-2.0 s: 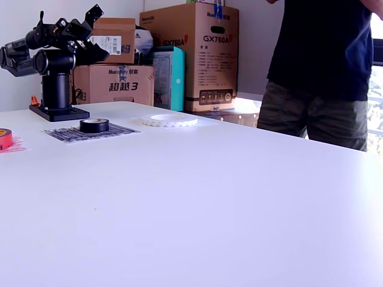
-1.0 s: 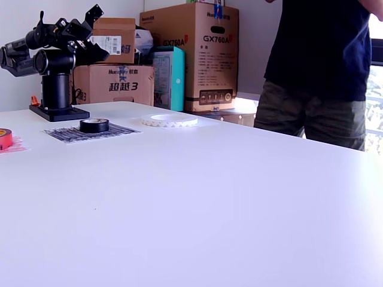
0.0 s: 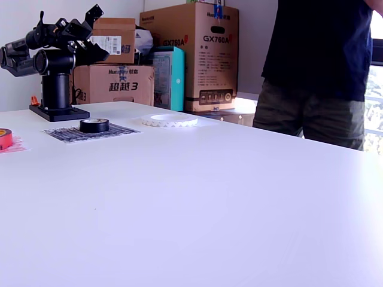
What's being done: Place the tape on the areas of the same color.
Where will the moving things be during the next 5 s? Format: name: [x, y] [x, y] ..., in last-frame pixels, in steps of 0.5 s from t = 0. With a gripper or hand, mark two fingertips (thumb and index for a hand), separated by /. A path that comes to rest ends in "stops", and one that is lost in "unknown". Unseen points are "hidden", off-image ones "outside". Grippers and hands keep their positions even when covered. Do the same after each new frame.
red tape roll: [1, 139] [1, 139] [1, 139] [84, 171] [129, 198] stops
black tape roll: [95, 126] [95, 126] [95, 126] [95, 126] [94, 124] [129, 133] [164, 141] [191, 148] stops
white tape roll: [169, 121] [169, 121] [169, 121] [211, 121] [194, 154] stops
hand on the left: outside outside outside [57, 157]/[41, 179] [92, 118]/[104, 121] [106, 119]/[124, 123] [120, 120]/[144, 125] [78, 109]/[89, 114] outside outside outside
hand on the right: outside outside [212, 102]/[187, 103] [233, 112]/[222, 117] [118, 124]/[98, 106] [177, 118]/[164, 108] [236, 111]/[230, 110] [285, 105]/[286, 111] [301, 95]/[299, 101] [298, 96]/[296, 103] [290, 108]/[290, 113]

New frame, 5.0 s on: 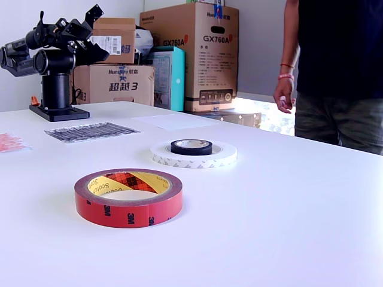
black robot gripper: [102, 59]/[108, 57] [102, 59]/[108, 57] [102, 59]/[108, 57] [100, 51]/[106, 49] [105, 45]/[111, 43] [113, 39]/[119, 37] [123, 33]/[130, 31] [135, 22]/[150, 26] [147, 11]/[169, 22] [158, 29]/[179, 40] [182, 59]/[203, 65]
hand on the right: [290, 108]/[290, 113] [298, 115]/[299, 120] [299, 115]/[300, 118] [311, 111]/[312, 116] outside outside outside outside outside outside outside

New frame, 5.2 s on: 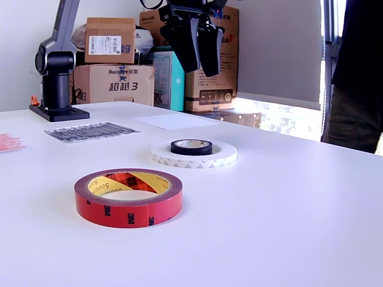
black tape roll: [191, 148] [191, 148] [191, 148] [191, 148] [191, 148] [191, 148] [187, 149] [179, 142] [170, 133] [141, 87] [111, 41]
white tape roll: [194, 154] [194, 154] [194, 154] [194, 154] [194, 154] [194, 154] [191, 155] [185, 156] [177, 157] stops
black robot gripper: [192, 71]/[212, 75] [176, 102]/[201, 102] [175, 127]/[199, 123] [183, 133]/[205, 128] [193, 130]/[215, 126] [189, 138]/[211, 133] [181, 145]/[205, 140] [178, 141]/[195, 137] [176, 133]/[185, 132] [145, 87]/[153, 86] [114, 40]/[121, 40]

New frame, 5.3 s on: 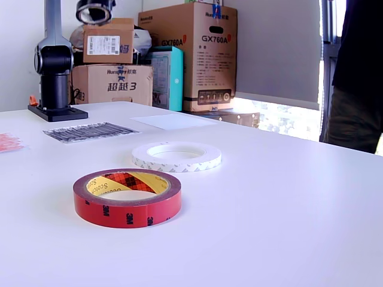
black tape roll: [94, 14] [82, 99] [78, 126] stops
black robot gripper: [96, 13]/[102, 12] [85, 99]/[91, 98] [81, 126]/[87, 125] [83, 120]/[94, 119] [102, 88]/[114, 90] [122, 58]/[142, 60] [120, 50]/[151, 54] [127, 25]/[163, 44] [136, 92]/[178, 98] [142, 117]/[185, 118] [159, 107]/[198, 113]

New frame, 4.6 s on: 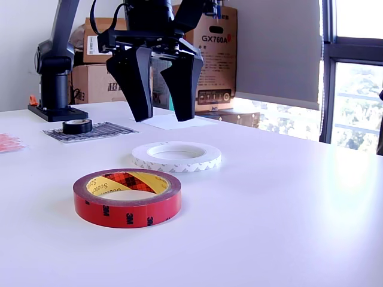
red tape roll: [127, 198] [127, 198] [127, 198] [127, 198] [127, 198] [127, 198] [127, 198] [121, 184] [112, 177] [105, 181] [119, 82]
black robot gripper: [144, 120]/[186, 120] [157, 108]/[194, 115] [134, 125]/[167, 134] [107, 155]/[143, 156] [105, 167]/[140, 162] [107, 171]/[141, 166] [115, 167]/[150, 168] [111, 171]/[145, 170] [107, 174]/[134, 169] [108, 173]/[124, 164] [121, 79]/[136, 77]

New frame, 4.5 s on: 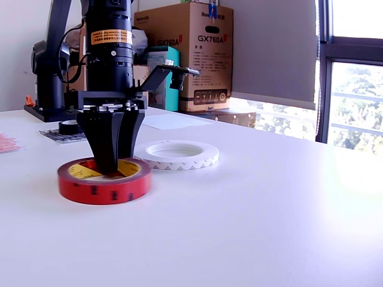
red tape roll: [105, 181] [119, 82] [131, 3] hidden hidden hidden hidden hidden [0, 124] [0, 130] [0, 141]
black robot gripper: [108, 173]/[124, 164] [121, 79]/[136, 77] [132, 4]/[145, 8] outside outside outside outside [0, 119]/[0, 119] [0, 125]/[1, 124] [0, 127]/[2, 126] [0, 130]/[2, 129]
hand on the right: outside outside outside outside outside [349, 129]/[347, 135] [349, 130]/[345, 135] [352, 131]/[348, 136] [360, 132]/[356, 137] [299, 126]/[293, 130] [150, 109]/[140, 111]

